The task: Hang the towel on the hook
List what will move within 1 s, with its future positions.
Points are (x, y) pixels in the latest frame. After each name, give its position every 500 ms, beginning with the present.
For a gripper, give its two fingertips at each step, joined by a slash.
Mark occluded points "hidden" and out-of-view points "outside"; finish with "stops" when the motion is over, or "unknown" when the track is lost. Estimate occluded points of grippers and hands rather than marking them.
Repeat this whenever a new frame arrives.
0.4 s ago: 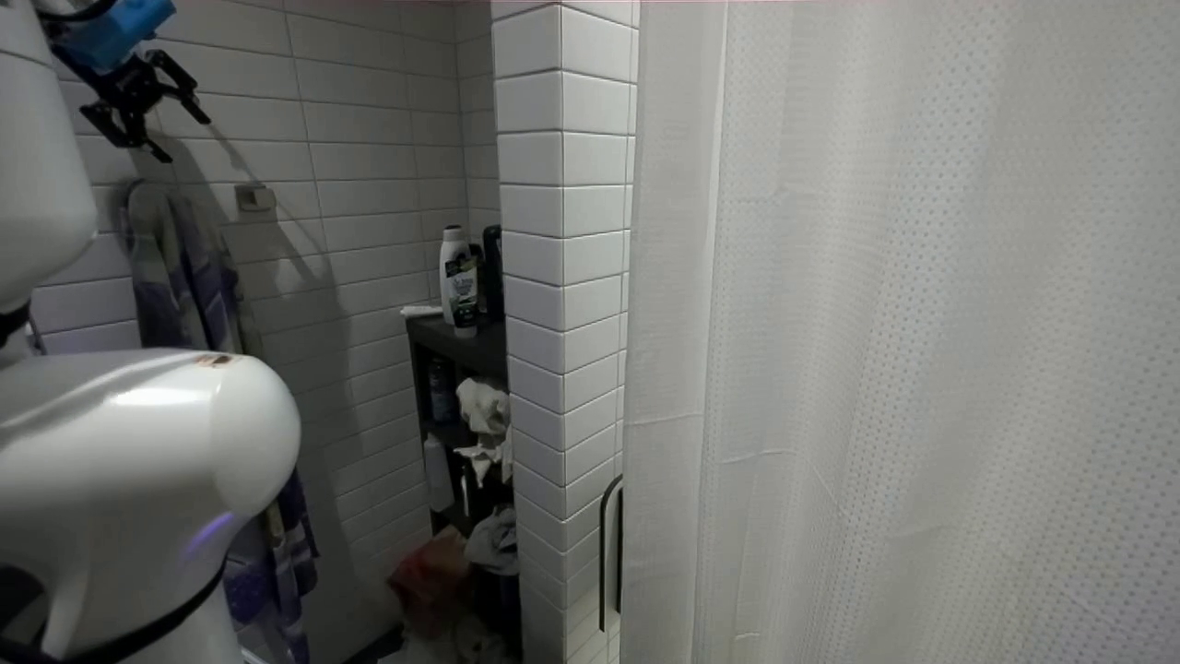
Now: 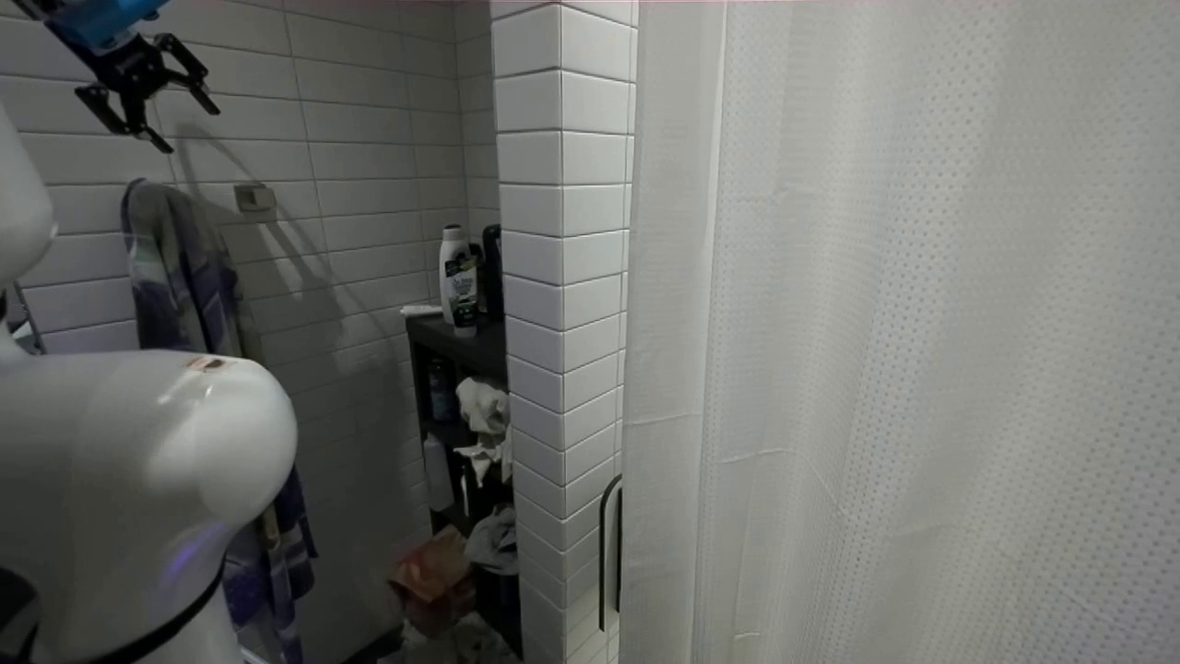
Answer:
gripper: (217, 116)/(174, 151) (251, 131)/(198, 165) (280, 170)/(217, 201)

